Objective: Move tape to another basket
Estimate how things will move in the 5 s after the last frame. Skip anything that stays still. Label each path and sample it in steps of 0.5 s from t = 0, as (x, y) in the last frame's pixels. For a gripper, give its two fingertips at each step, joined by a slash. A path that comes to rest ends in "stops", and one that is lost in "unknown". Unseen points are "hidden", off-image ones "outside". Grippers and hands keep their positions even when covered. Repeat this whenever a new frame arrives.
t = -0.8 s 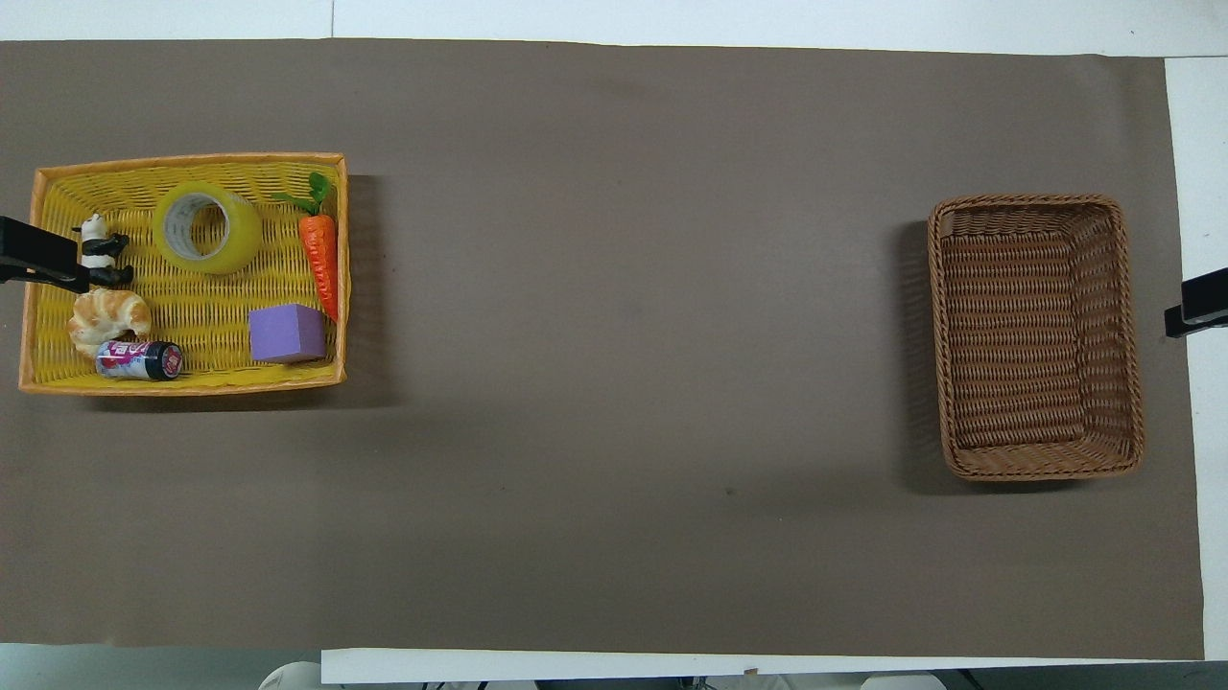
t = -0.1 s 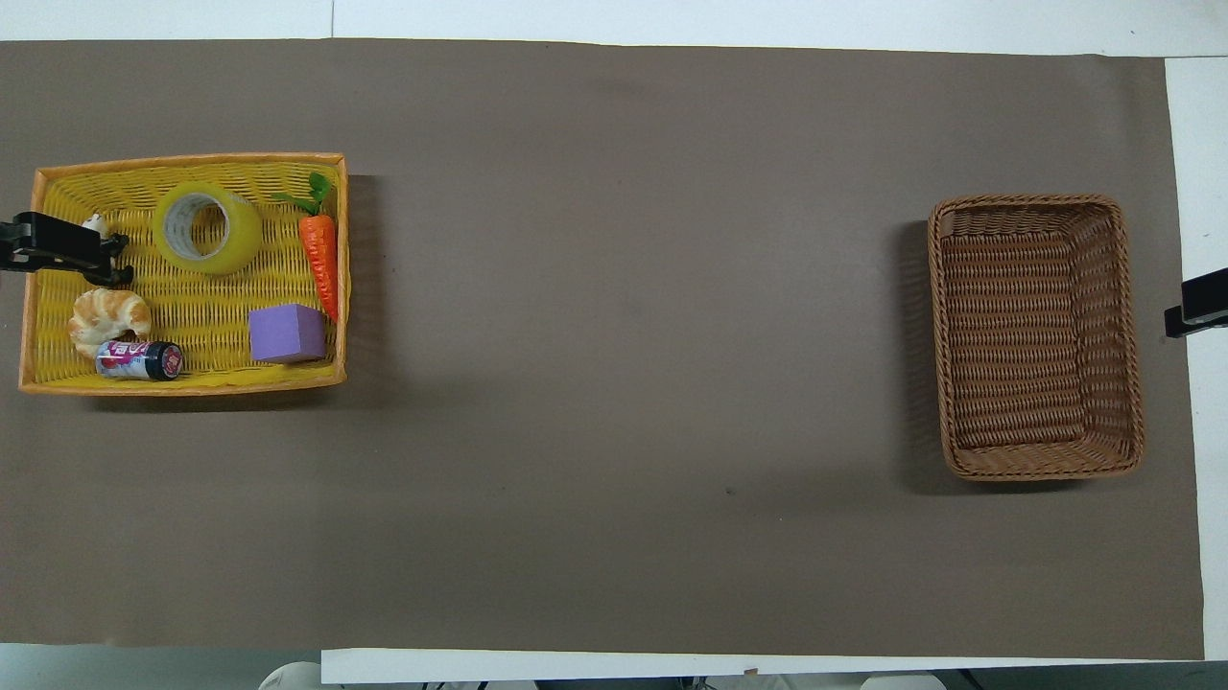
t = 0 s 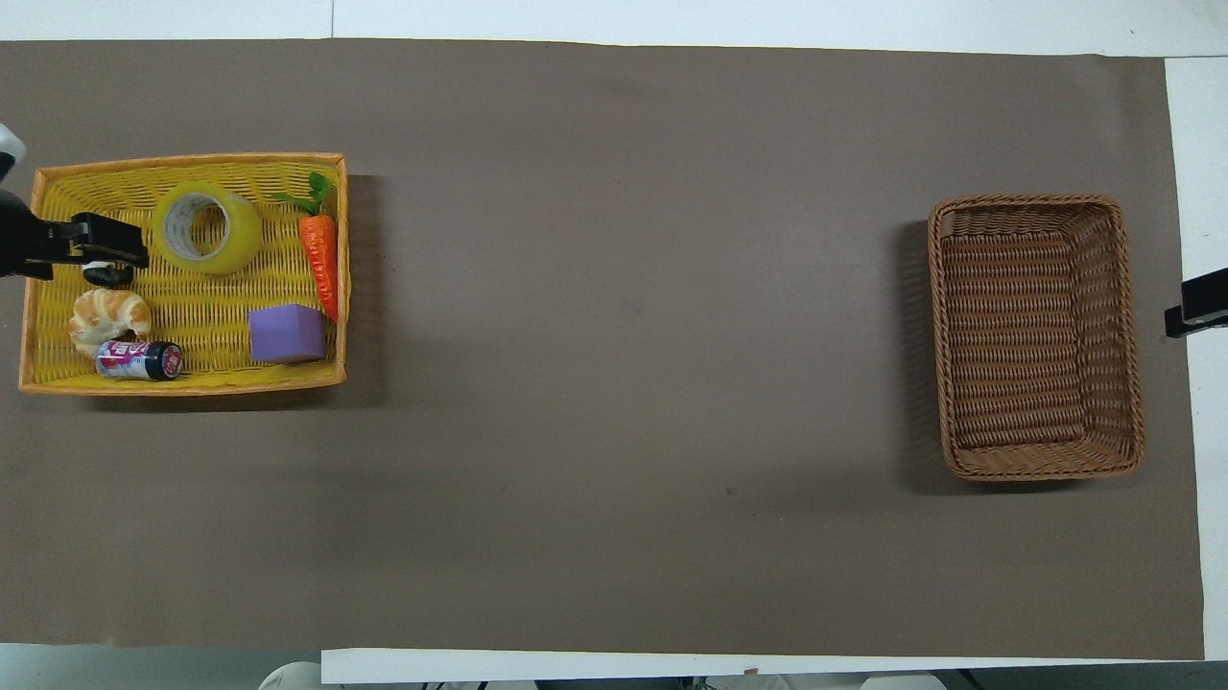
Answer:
yellow tape roll: (207, 228) (207, 228) (207, 228) (208, 228) (215, 211) (353, 198) (502, 225) (529, 232) (533, 233) (543, 241) (542, 241)
robot's left gripper: (134, 256)/(43, 268) (197, 243)/(129, 255) (197, 231)/(135, 243) (210, 237)/(168, 245) (186, 229)/(170, 232) (323, 200)/(307, 204) (508, 245)/(492, 249) (500, 241)/(484, 245) (513, 247)/(497, 251) (519, 254)/(503, 258) (519, 255)/(503, 259)
robot's right gripper: outside/(1175, 324) outside/(1175, 324) outside/(1175, 324) outside/(1175, 324) outside/(1175, 324) outside/(1175, 324) (1199, 319)/(1106, 316) (866, 262)/(829, 247) (706, 244)/(678, 221) (624, 254)/(592, 232) (597, 262)/(560, 242)

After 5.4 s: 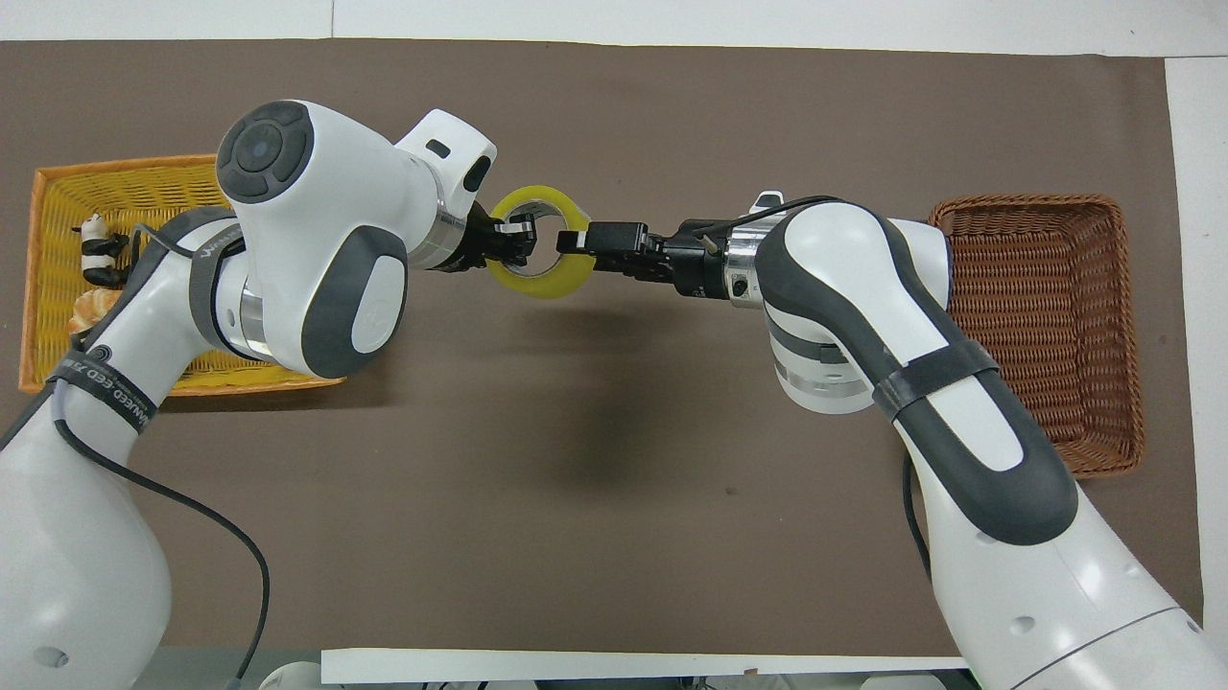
yellow tape roll: (539, 241) (537, 243) (586, 237) (681, 229) (990, 283) (1034, 337) (1010, 341) (1013, 341) (1034, 340) (1053, 332) (1053, 332)
robot's left gripper: (517, 254)/(501, 258) (517, 256)/(501, 260) (508, 232)/(444, 251) (235, 203)/(143, 223) (76, 223)/outside (61, 200)/outside (23, 202)/outside (68, 235)/outside (61, 238)/outside stops
robot's right gripper: (589, 261)/(559, 243) (580, 258)/(559, 246) (587, 257)/(567, 244) (724, 237)/(711, 225) (1031, 299)/(1033, 286) (1071, 339)/(1068, 333) (1045, 344)/(1040, 340) (1043, 345)/(1036, 342) (1072, 337)/(1054, 339) (1130, 293)/(1090, 315) (1216, 265)/(1143, 287)

